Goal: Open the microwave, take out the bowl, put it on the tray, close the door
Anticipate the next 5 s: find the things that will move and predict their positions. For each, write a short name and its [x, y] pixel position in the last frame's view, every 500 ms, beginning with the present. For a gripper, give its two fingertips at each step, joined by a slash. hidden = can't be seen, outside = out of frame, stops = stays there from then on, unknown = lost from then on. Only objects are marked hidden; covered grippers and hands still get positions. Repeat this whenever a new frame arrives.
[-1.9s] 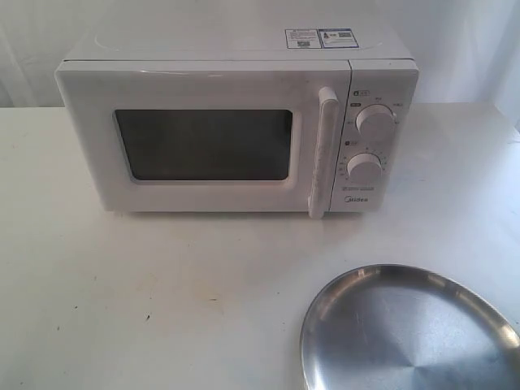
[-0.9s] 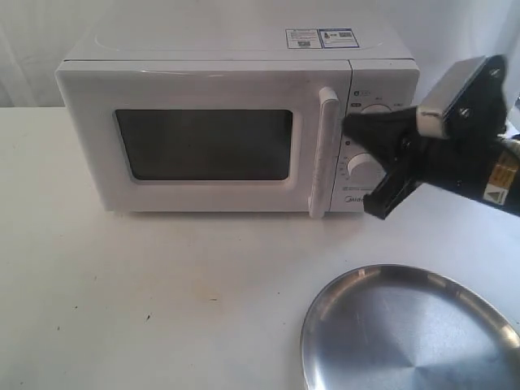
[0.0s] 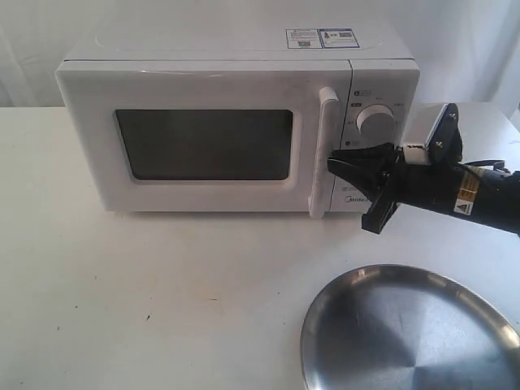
white microwave door: [208, 138] [208, 138] [207, 138] [205, 146] [204, 153] [204, 154] [185, 184] [180, 189] [129, 206] [78, 222] [47, 232]
cream bowl: hidden hidden hidden hidden hidden hidden hidden [216, 132] [212, 128] [207, 125] [200, 129]
black robot gripper: [327, 164]/[332, 154] [306, 179]/[331, 160] [295, 184]/[328, 163] [289, 201]/[304, 181] [283, 213]/[289, 189] [311, 232]/[323, 210] [289, 187]/[291, 176] [379, 78]/[381, 70] [307, 98]/[319, 89] [235, 118]/[257, 109] [185, 139]/[206, 129]

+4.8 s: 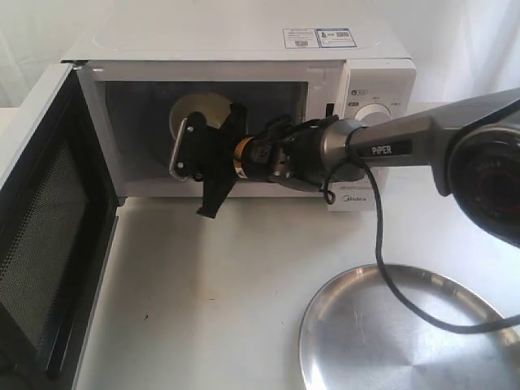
white microwave door: [47, 232] [47, 232] [47, 232] [47, 232] [47, 232] [74, 235] [151, 199] [206, 138] stops
cream bowl: [205, 123] [192, 138] [424, 304] hidden [451, 334] stops
black robot gripper: [192, 130]/[219, 120] [174, 153]/[187, 141] [386, 315]/[398, 304] [385, 327]/[427, 297] [114, 154]/[150, 118] outside [54, 137]/[67, 111] [156, 106]/[163, 95] [222, 167]/[227, 159] [309, 256]/[317, 243] [416, 244]/[431, 225]

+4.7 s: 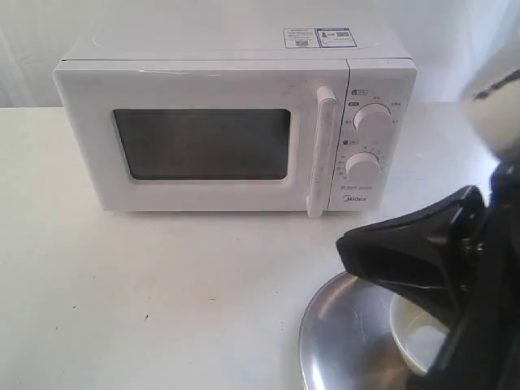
black robot gripper: [338, 248]/[346, 234] [469, 241]/[488, 219] outside outside outside outside outside outside outside outside outside

